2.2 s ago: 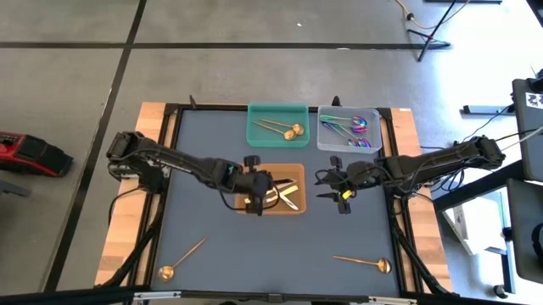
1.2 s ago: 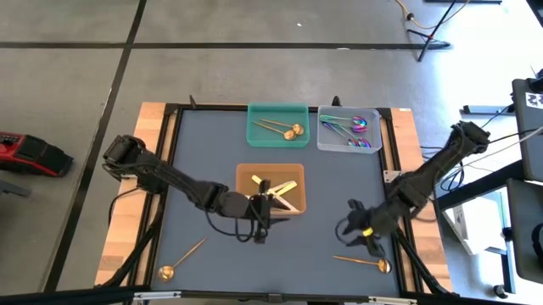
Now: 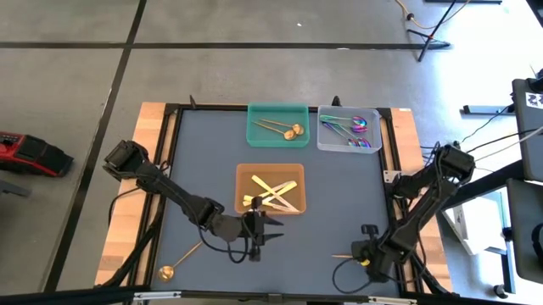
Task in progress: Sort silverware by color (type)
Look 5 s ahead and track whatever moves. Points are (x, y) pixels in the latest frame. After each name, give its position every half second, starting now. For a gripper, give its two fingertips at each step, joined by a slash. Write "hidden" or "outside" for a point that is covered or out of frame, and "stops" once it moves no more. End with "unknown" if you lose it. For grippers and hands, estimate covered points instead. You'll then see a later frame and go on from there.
gold spoon: (364, 259) (351, 225) (328, 163) (305, 128) (296, 125) (287, 123) stops
robot's left gripper: (283, 225)/(283, 234) (280, 225)/(280, 233) (270, 223)/(269, 232) (268, 226)/(266, 235) (268, 225)/(267, 233) (269, 223)/(268, 232) (241, 218)/(243, 226) (188, 233)/(192, 239) (177, 258)/(182, 264) (180, 258)/(183, 264) (200, 254)/(200, 255)
robot's right gripper: (363, 260)/(362, 257) (346, 239)/(345, 239) (317, 162)/(317, 162) (294, 121)/(294, 120) (288, 118)/(289, 117) (291, 131)/(293, 122) (296, 192)/(294, 182) (304, 226)/(302, 216) stops

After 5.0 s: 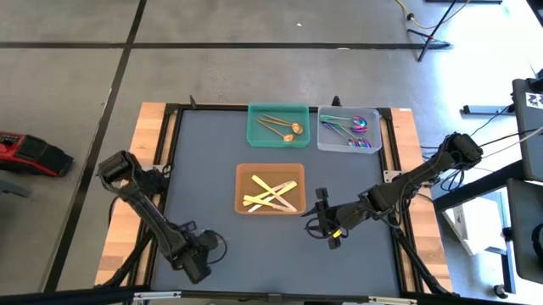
gold spoon: hidden (236, 221) (259, 171) (272, 127) stops
robot's left gripper: (200, 254)/(200, 255) (244, 223)/(244, 224) (267, 166)/(267, 167) (278, 126)/(278, 127) (274, 119)/(276, 124) (265, 151)/(266, 155) (235, 168)/(235, 170) (225, 172)/(225, 173) (217, 168)/(217, 169) stops
robot's right gripper: (305, 227)/(302, 217) (306, 230)/(303, 220) (307, 224)/(305, 214) (306, 211)/(304, 201) (305, 209)/(303, 199) (312, 203)/(311, 194) (323, 184)/(323, 184) (337, 177)/(337, 177) (347, 175)/(347, 175) (343, 179)/(343, 179) (342, 180)/(342, 180)

